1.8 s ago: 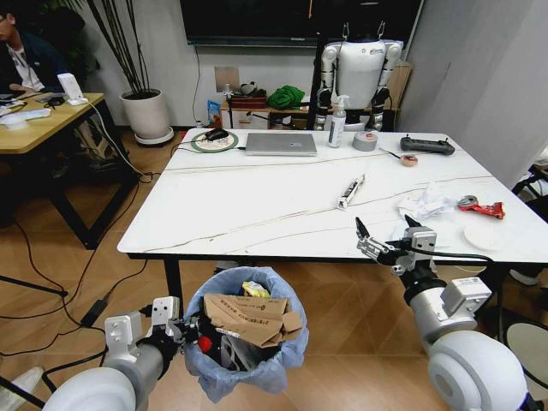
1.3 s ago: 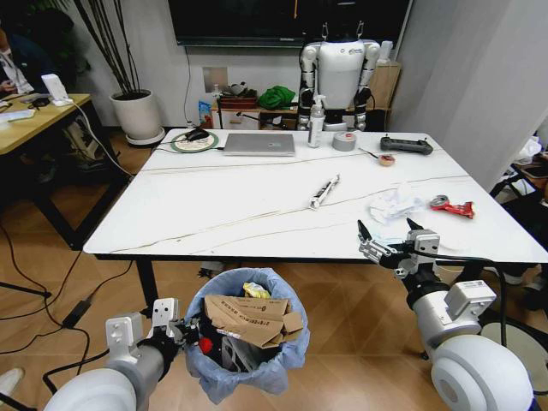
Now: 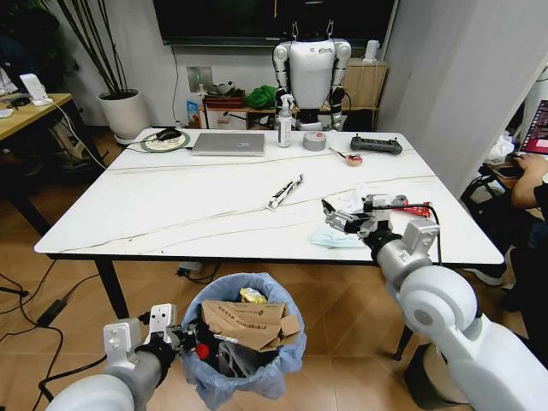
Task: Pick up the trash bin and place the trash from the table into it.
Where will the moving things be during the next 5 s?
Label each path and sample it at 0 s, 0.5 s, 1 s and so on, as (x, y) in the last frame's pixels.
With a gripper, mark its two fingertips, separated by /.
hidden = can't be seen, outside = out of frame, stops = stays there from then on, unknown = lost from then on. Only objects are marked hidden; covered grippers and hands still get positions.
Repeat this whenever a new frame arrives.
trash bin with blue liner: (244, 336) (247, 331) stops
light blue face mask: (339, 237) (337, 237) (337, 238) (334, 237) (300, 247) (265, 257) (235, 273) (224, 296) stops
robot's left gripper: (196, 320)/(197, 320) (199, 315)/(200, 315) (200, 313)/(201, 313) stops
robot's right gripper: (360, 201)/(326, 203) (354, 228)/(323, 230) (347, 235)/(317, 239) (338, 237)/(324, 239) (329, 227)/(329, 227) (267, 242)/(267, 242) (233, 282)/(232, 284) (242, 280)/(227, 307) (279, 219)/(250, 245) (302, 164)/(270, 163) (291, 179)/(262, 176)

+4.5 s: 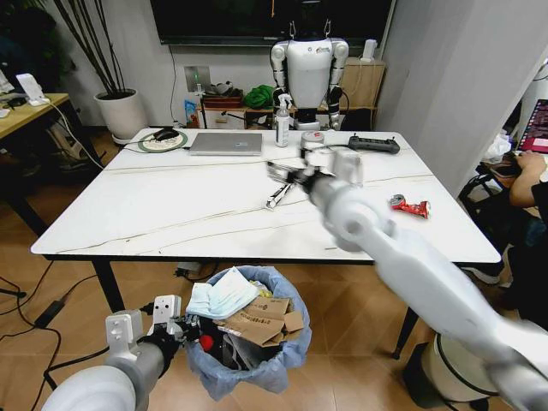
long black and white carton: (284, 191) (284, 191) hidden hidden (279, 182) (278, 154) (266, 196) (256, 225) (245, 255) (239, 284) (247, 308)
robot's right gripper: (302, 164)/(270, 163) (291, 179)/(262, 176) (292, 190)/(267, 189) (285, 193)/(275, 193) (278, 190)/(278, 190) (288, 167)/(288, 167) (280, 216)/(280, 216) (291, 270)/(291, 270) (266, 280)/(266, 280) (263, 291)/(263, 291) (268, 277)/(254, 300)

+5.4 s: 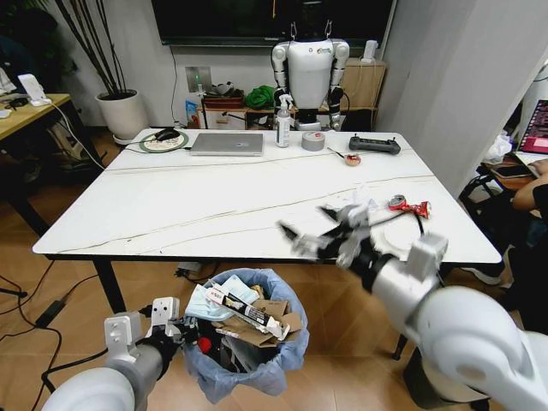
crumpled white paper: (351, 205) (351, 205) (351, 205) (352, 205) (353, 206) (340, 200) (315, 175) (248, 216) (237, 282) (241, 294) (241, 288)
robot's right gripper: (323, 208)/(288, 220) (376, 209)/(345, 201) (388, 207)/(359, 199) (387, 210)/(361, 202) (379, 205)/(367, 202) (361, 190)/(361, 190) (342, 167)/(341, 167) (276, 199)/(276, 199) (263, 257)/(262, 257) (273, 275)/(273, 276) (276, 282)/(274, 285)

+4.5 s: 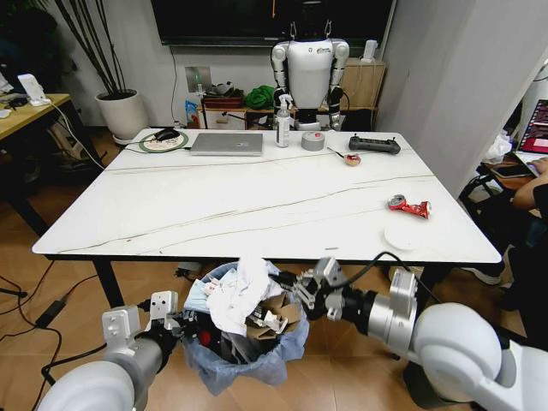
light blue face mask: (220, 292) (220, 291) (221, 292) (222, 292) (223, 294) (223, 297) (223, 300) (222, 304) stops
long black and white carton: (245, 307) (244, 307) (245, 307) (244, 309) (243, 308) (245, 310) (245, 313) (245, 316) stops
crumpled white paper: (241, 294) (241, 288) (241, 286) (242, 286) (244, 279) (243, 276) (242, 279) (241, 283) stops
round white lid: (403, 236) (403, 236) (403, 236) (403, 236) (403, 236) (403, 236) (403, 236) (403, 236) (395, 236) (365, 236) (342, 236)
crushed red can: (409, 206) (409, 206) (409, 206) (409, 206) (409, 206) (409, 206) (409, 206) (409, 206) (403, 206) (377, 206) (357, 205)
robot's left gripper: (198, 308)/(199, 308) (199, 307)/(200, 306) (199, 308)/(200, 308) (199, 308)/(200, 308) (202, 306)/(203, 306) (203, 307)/(204, 307) (201, 312)/(202, 312) (201, 316)/(202, 316) stops
robot's right gripper: (273, 275)/(273, 276) (276, 282)/(274, 285) (280, 250)/(263, 272) (275, 276)/(247, 308) (271, 298)/(245, 332) (281, 270)/(252, 301) (324, 212)/(288, 228) (393, 219)/(352, 222) (389, 232)/(351, 230) (393, 233)/(355, 232) (396, 230)/(361, 224)

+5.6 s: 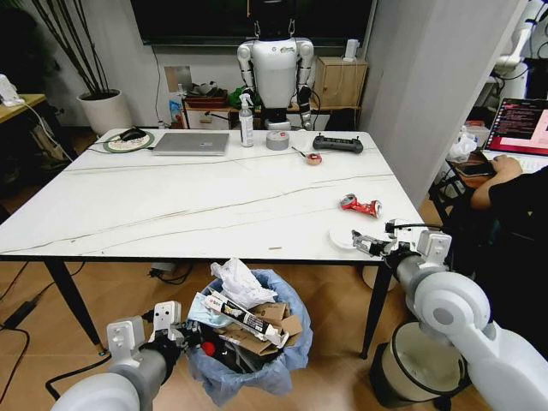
trash bin with blue liner: (249, 333) (249, 331) (250, 330) (249, 327) (249, 327) (249, 324) stops
light blue face mask: (222, 306) (222, 303) (222, 302) (222, 301) (222, 301) (221, 298) stops
long black and white carton: (245, 318) (245, 315) (246, 315) (246, 313) (246, 313) (245, 310) stops
crumpled white paper: (241, 284) (241, 282) (241, 282) (241, 279) (241, 279) (239, 276) stops
round white lid: (346, 236) (347, 237) (350, 239) (356, 237) (353, 230) (324, 250) (296, 270) (267, 289) stops
robot's left gripper: (201, 317)/(202, 317) (201, 314)/(202, 314) (202, 314)/(202, 314) (201, 311)/(202, 311) (201, 311)/(202, 311) (199, 311)/(200, 311) (198, 305)/(199, 304) (199, 303)/(200, 303) (200, 304)/(201, 303) (201, 305)/(202, 305) (199, 309)/(200, 308)
robot's right gripper: (389, 238)/(355, 233) (381, 242)/(352, 237) (375, 242)/(358, 240) (366, 240)/(365, 240) (366, 230)/(365, 230) (317, 213)/(317, 213) (273, 255)/(272, 255) (277, 274)/(277, 274) (286, 261)/(273, 276) (317, 223)/(286, 245) (364, 188)/(335, 195)

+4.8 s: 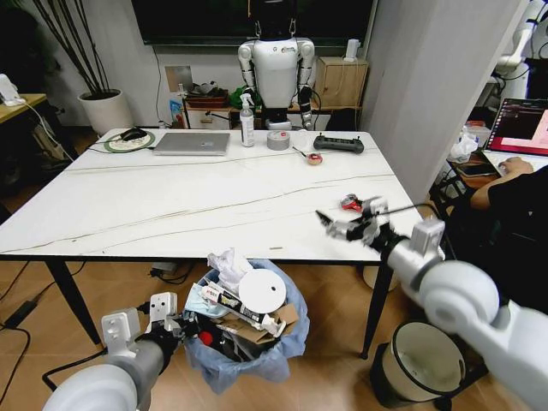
crushed red can: (361, 205) (361, 205) (361, 205) (361, 205) (360, 205) (360, 205) (358, 204) (357, 203) (344, 188) (295, 187) (252, 229)
robot's right gripper: (351, 203)/(319, 214) (374, 186)/(346, 192) (370, 195)/(343, 191) (370, 197)/(345, 192) (366, 190)/(341, 186) (360, 198)/(335, 194) (356, 201)/(341, 198) (350, 200)/(348, 199) (345, 185)/(343, 184) (286, 174)/(284, 175) (245, 232)/(242, 235)

